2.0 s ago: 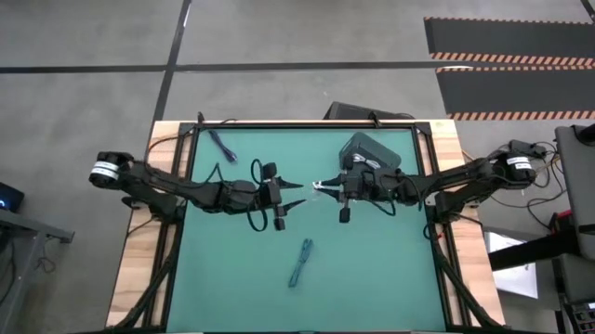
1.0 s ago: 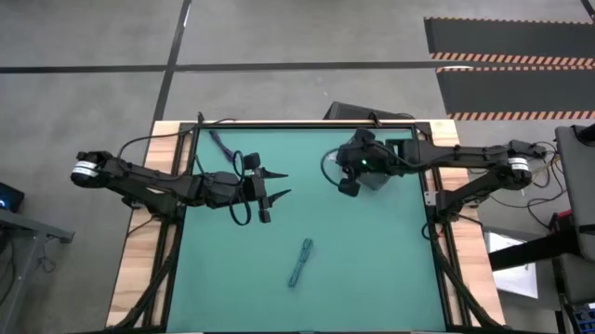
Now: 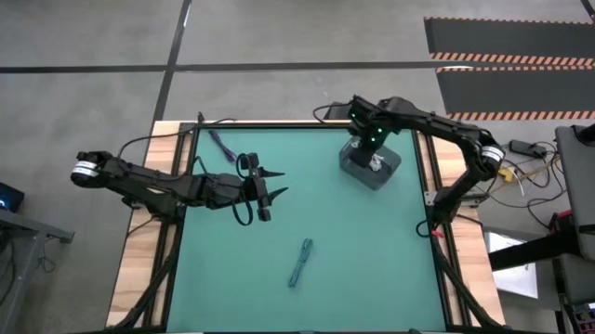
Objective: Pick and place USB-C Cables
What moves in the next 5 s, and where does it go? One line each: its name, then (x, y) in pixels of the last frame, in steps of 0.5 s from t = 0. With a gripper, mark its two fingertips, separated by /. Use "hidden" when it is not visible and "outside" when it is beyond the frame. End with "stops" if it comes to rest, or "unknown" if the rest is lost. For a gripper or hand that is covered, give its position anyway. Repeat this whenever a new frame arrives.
white coiled cable: (370, 161) (366, 163) (365, 165) (364, 166) stops
robot's right gripper: (363, 151)/(363, 151) (361, 157)/(361, 157) (360, 161)/(360, 160) (357, 160)/(358, 160) (357, 164)/(357, 164) (355, 167)/(355, 167) (353, 167)/(354, 165) (353, 165)/(355, 162) (354, 164)/(355, 162) (340, 168)/(341, 165) (327, 177)/(328, 174)

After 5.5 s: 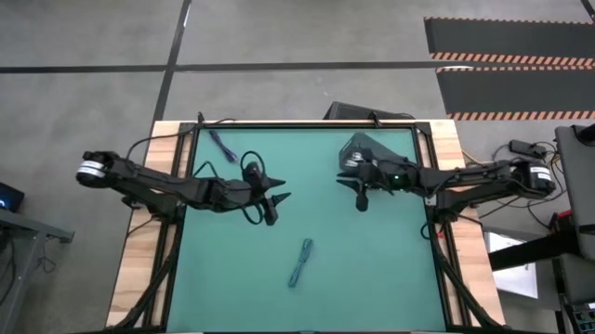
teal coiled cable: (300, 263) (300, 263) (300, 263) (300, 263) (300, 263) (300, 263) (300, 263) (300, 262) (300, 259) (308, 242) (303, 224)
robot's left gripper: (285, 183)/(290, 192) (289, 215)/(293, 221) (291, 246)/(297, 253) (293, 253)/(299, 261) (294, 248)/(301, 256) (299, 248)/(305, 256) (300, 251)/(307, 259) (300, 252)/(304, 257) (302, 254)/(303, 255) (309, 233)/(309, 235) (307, 221)/(308, 223)
robot's right gripper: (336, 178)/(336, 175) (341, 174)/(341, 171) (342, 171)/(342, 168) (342, 168)/(342, 165) (342, 169)/(342, 165) (342, 169)/(342, 166) (341, 171)/(342, 168) (341, 171)/(342, 168) (341, 171)/(342, 168) (341, 178)/(341, 175) (342, 189)/(342, 185)

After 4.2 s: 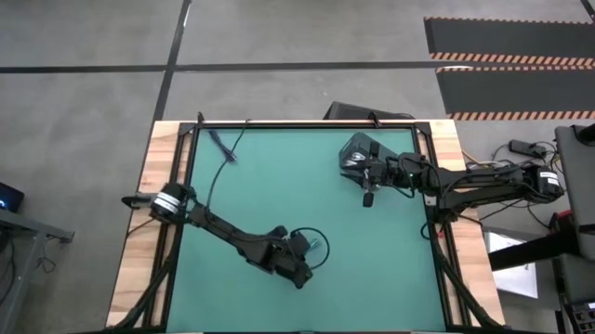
teal coiled cable: (300, 258) (312, 232) (297, 218) (292, 220) (291, 219) (291, 218) (290, 218) (291, 218) (291, 217) (300, 214) (331, 181)
robot's left gripper: (304, 251)/(304, 252) (312, 227)/(312, 229) (302, 217)/(302, 218) (297, 221)/(297, 223) (296, 218)/(296, 220) (296, 218)/(296, 220) (295, 219)/(295, 220) (295, 218)/(295, 221) (294, 214)/(294, 228) (292, 205)/(294, 221) (292, 204)/(294, 220)
robot's right gripper: (341, 171)/(342, 168) (342, 180)/(341, 177) (342, 196)/(342, 192) (324, 204)/(323, 200) (309, 214)/(308, 210) (297, 221)/(294, 212) (284, 227)/(280, 217) (280, 223)/(280, 223) (280, 223)/(280, 223) (294, 220)/(294, 220) (335, 194)/(335, 194)

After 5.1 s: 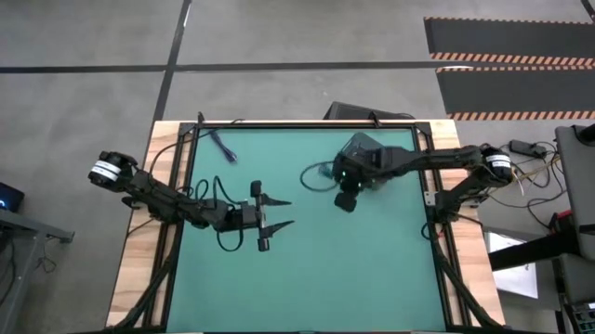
teal coiled cable: (338, 173) (370, 161) stops
robot's left gripper: (292, 204)/(294, 220) (292, 204)/(294, 220) (292, 204)/(294, 220) (292, 204)/(294, 220) (292, 204)/(294, 220) (292, 204)/(294, 220) (292, 204)/(294, 220) (292, 205)/(294, 221) (291, 201)/(294, 216) (289, 195)/(293, 208) (287, 188)/(293, 201)
robot's right gripper: (341, 188)/(341, 188) (364, 164)/(364, 163) (372, 158)/(372, 158) (375, 156)/(375, 155) (375, 158)/(375, 158) (372, 158)/(372, 158) (371, 158)/(372, 157) (371, 160)/(374, 156) (369, 150)/(371, 148) (336, 151)/(337, 149) (339, 170)/(340, 168)

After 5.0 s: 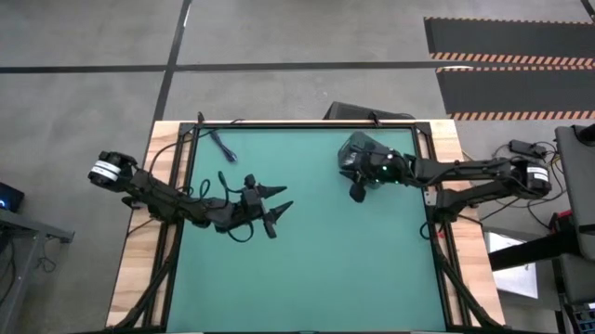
purple coiled cable: (223, 147) (223, 147) (223, 147) (223, 147) (223, 147) (223, 147) (225, 147) (227, 140) (262, 139) (292, 161) (308, 184)
robot's left gripper: (287, 188)/(293, 201) (286, 182)/(293, 191) (257, 173)/(266, 181) (226, 148)/(237, 154) (218, 138)/(229, 140) (216, 144)/(227, 146) (221, 145)/(225, 145) (227, 137)/(228, 137) (264, 137)/(264, 137) (293, 163)/(293, 164) (306, 186)/(307, 187)
robot's right gripper: (339, 170)/(340, 168) (341, 175)/(342, 172) (342, 175)/(342, 172) (342, 175)/(342, 172) (342, 176)/(342, 173) (342, 176)/(343, 174) (342, 177)/(343, 174) (343, 177)/(343, 174) (342, 176)/(343, 174) (340, 181)/(340, 178) (332, 188)/(331, 185)

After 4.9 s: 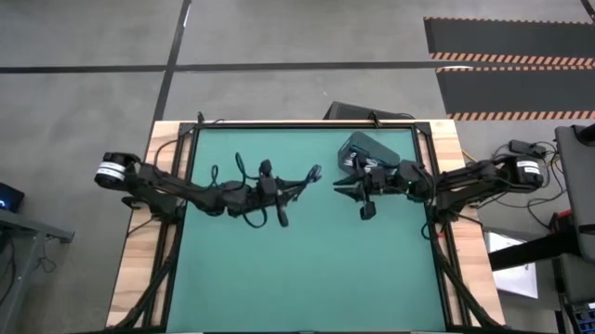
purple coiled cable: (306, 183) (317, 189) (328, 194) (333, 198) (335, 198) (335, 198) (334, 195) (337, 181) (345, 164) (366, 165) (366, 165)
robot's left gripper: (305, 183)/(305, 183) (313, 195)/(313, 196) (325, 197)/(325, 198) (333, 199)/(333, 200) (332, 200)/(333, 200) (332, 199)/(333, 202) (330, 198)/(333, 208) (318, 198)/(321, 208) (315, 202)/(317, 212) (314, 209)/(316, 220) (314, 209)/(316, 220)
robot's right gripper: (334, 186)/(334, 183) (330, 194)/(328, 185) (330, 197)/(327, 186) (330, 198)/(328, 188) (330, 198)/(329, 196) (329, 197)/(329, 197) (328, 197)/(328, 196) (328, 179)/(328, 178) (340, 158)/(340, 158) (349, 155)/(349, 154) (363, 150)/(363, 150)

